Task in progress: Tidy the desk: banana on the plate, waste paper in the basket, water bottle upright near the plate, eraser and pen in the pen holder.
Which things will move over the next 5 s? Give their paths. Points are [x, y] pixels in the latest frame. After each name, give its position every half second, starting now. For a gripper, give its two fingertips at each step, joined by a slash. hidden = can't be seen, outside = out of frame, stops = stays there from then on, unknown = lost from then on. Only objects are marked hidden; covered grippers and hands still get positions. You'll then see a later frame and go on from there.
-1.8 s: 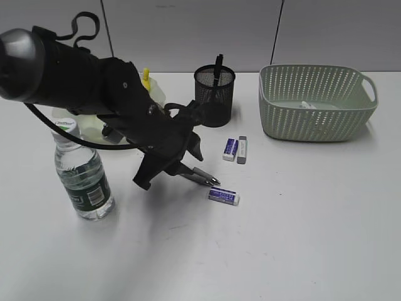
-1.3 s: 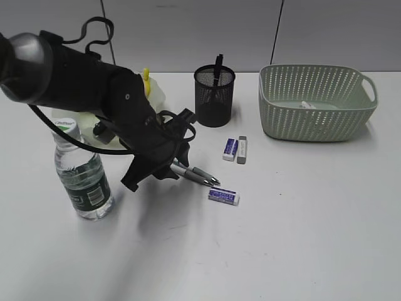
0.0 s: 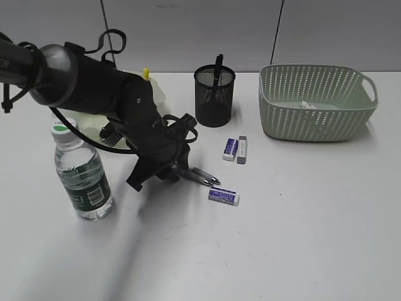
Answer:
grey pen: [180, 171] [172, 180] [172, 180] [172, 180] [173, 179] [174, 177] [175, 166] [184, 138] [213, 88] [219, 31] [200, 30]
robot's left gripper: [176, 176]/[183, 167] [165, 184]/[174, 176] [159, 174]/[169, 167] [166, 184]/[178, 172] [164, 183]/[175, 171] [167, 186]/[177, 174] [173, 179]/[176, 175] [175, 140]/[178, 137] [215, 89]/[218, 85] [211, 24]/[215, 22] [202, 38]/[206, 37]

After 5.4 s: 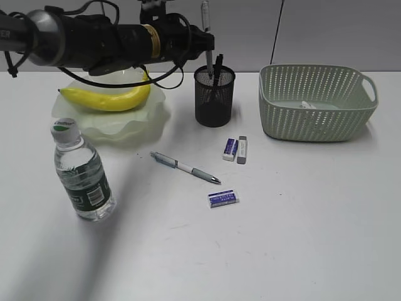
grey pen: [207, 40] [214, 62] [220, 84] [221, 89] [221, 89] [221, 89] [221, 89] hidden hidden [221, 89] [221, 89]
robot's left gripper: [207, 43]/[211, 43] [209, 59]/[213, 59] [199, 48]/[216, 50] outside outside outside outside stops
robot's right gripper: outside outside outside outside outside outside outside [235, 102]/[252, 83] [178, 138]/[191, 124] [177, 167]/[191, 154] [185, 167]/[188, 164]

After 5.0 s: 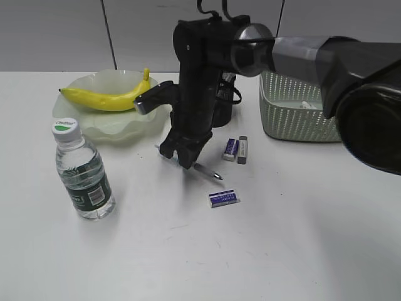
light blue and white pen: [189, 162] [203, 72] [206, 33] [204, 41] [207, 43] [209, 44] [210, 52] [212, 64] [213, 77] stops
robot's right gripper: [185, 165]/[189, 162] [196, 61]/[201, 58] [206, 31]/[211, 30] [203, 46]/[208, 46] [207, 44]/[212, 44] [209, 47]/[214, 46] [208, 55]/[218, 54] [212, 49]/[231, 45] [266, 71]/[288, 64] [381, 176]/outside outside

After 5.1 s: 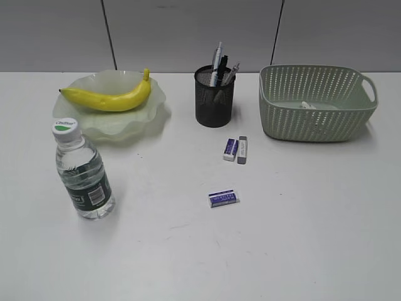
robot's left gripper: outside outside [163, 86]/[179, 96] [212, 164]/[227, 184] [220, 176]/[233, 197] [215, 189]/[225, 206] [228, 184]/[233, 192] [228, 70]/[236, 75] [208, 46]/[217, 47] [204, 66]/[219, 67] [202, 34]/[222, 37]

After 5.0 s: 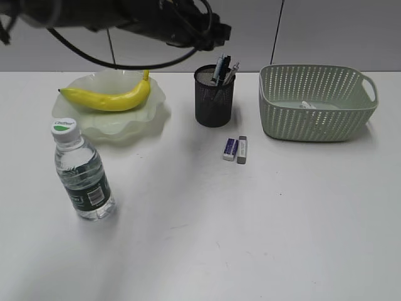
robot's left gripper: [203, 38]/[223, 39] [138, 3]/[160, 12] outside/[2, 84] outside stops
robot's right gripper: outside outside outside outside outside [261, 108]/[285, 107] [238, 144]/[260, 144] [238, 158]/[257, 158] [240, 155]/[249, 155] [249, 155]/[250, 155] [235, 146]/[255, 144]

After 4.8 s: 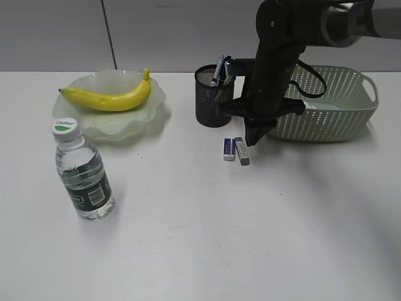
robot's right gripper: [249, 142]/[251, 142] [233, 151]/[253, 150] [236, 156]/[250, 154] [237, 155]/[255, 153] [239, 156]/[260, 152] [239, 162]/[258, 159] [244, 159]/[252, 157] [251, 102]/[260, 100] [223, 57]/[231, 56] [213, 73]/[221, 71] [212, 80]/[232, 76]

